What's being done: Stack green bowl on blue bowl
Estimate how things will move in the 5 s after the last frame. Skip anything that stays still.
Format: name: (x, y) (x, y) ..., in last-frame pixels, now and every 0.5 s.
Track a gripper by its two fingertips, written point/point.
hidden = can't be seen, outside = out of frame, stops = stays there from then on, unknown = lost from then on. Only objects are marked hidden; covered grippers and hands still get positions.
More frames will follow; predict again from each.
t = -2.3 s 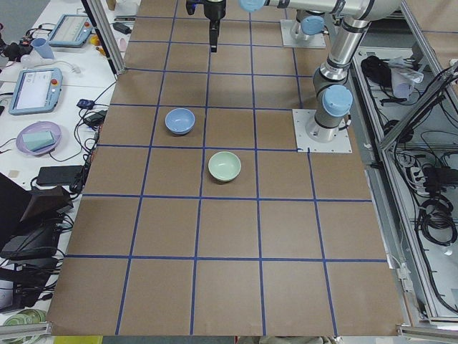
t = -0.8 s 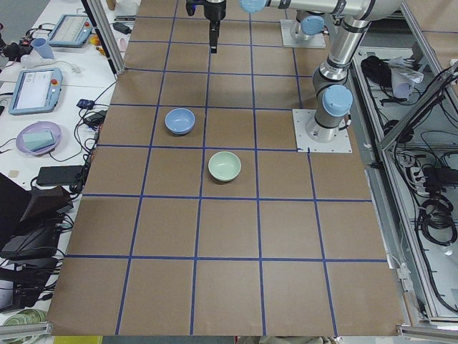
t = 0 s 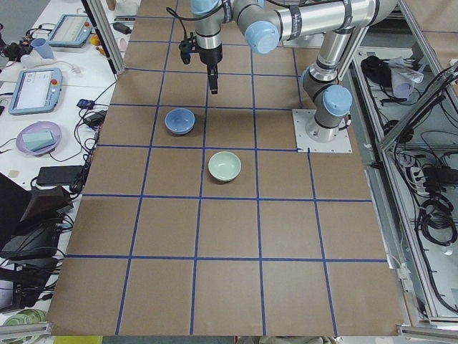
black two-finger gripper: (215, 94)/(213, 83) (219, 140)/(218, 128) (221, 161)/(220, 147) (222, 179)/(222, 164) (223, 190)/(223, 174) (224, 191)/(224, 176) (224, 193)/(224, 177) (225, 193)/(225, 179) (224, 191)/(224, 180) (224, 189)/(224, 181) (222, 187)/(222, 179)

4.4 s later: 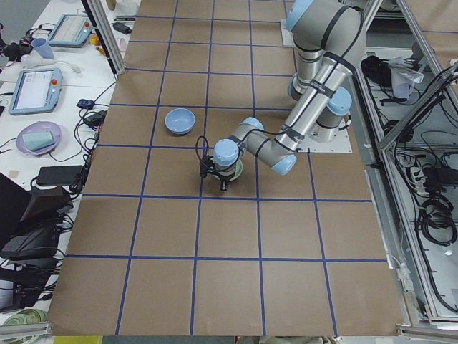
green bowl: (226, 167) (225, 164) (224, 162) (215, 152) (201, 136) (187, 120) (183, 114) (179, 108) (178, 108) (179, 112) (180, 116)
black two-finger gripper: (224, 190)/(224, 181) (222, 188)/(223, 180) (221, 186)/(221, 178) (213, 176)/(213, 168) (200, 159)/(200, 152) (187, 143)/(187, 136) (183, 136)/(183, 129) (179, 128)/(179, 122) (178, 127)/(178, 120) (179, 129)/(178, 121) (179, 131)/(179, 123)

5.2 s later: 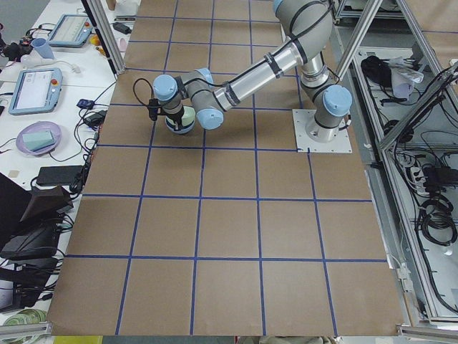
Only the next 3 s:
black two-finger gripper: (180, 132)/(179, 123) (182, 123)/(181, 113) (184, 113)/(183, 103) (189, 96)/(188, 86) (196, 75)/(195, 65) (203, 64)/(203, 54) (211, 52)/(211, 43)

